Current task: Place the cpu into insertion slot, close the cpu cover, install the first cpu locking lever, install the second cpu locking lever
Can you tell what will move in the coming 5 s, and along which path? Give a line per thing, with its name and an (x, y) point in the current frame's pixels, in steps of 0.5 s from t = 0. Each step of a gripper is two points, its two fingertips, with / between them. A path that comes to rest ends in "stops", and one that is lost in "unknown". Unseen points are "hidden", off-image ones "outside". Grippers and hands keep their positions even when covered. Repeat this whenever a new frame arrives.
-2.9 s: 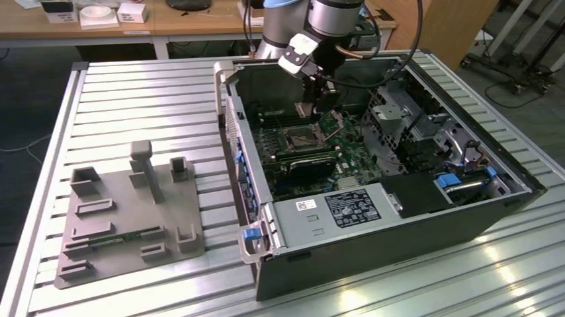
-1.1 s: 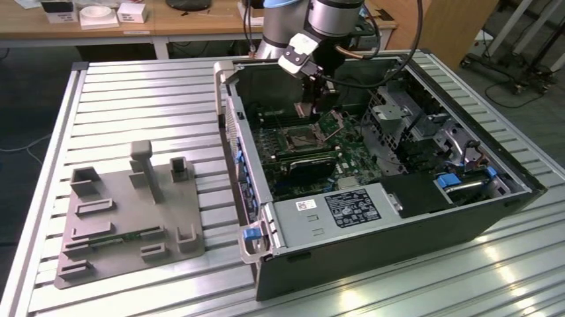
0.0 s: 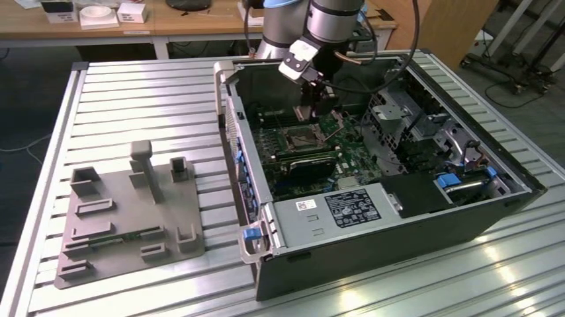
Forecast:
square silver CPU: (309, 112) (309, 113) (309, 115) (308, 117) (308, 119) (307, 121) (306, 122) stops
gripper: (313, 125)/(306, 111) (314, 126)/(307, 112) (314, 127)/(307, 113) (313, 129)/(306, 115) (312, 131)/(305, 117) (311, 133)/(304, 119) (311, 133)/(304, 120) (311, 133)/(304, 120) (311, 134)/(304, 120) (311, 136)/(304, 122) (310, 138)/(304, 125)

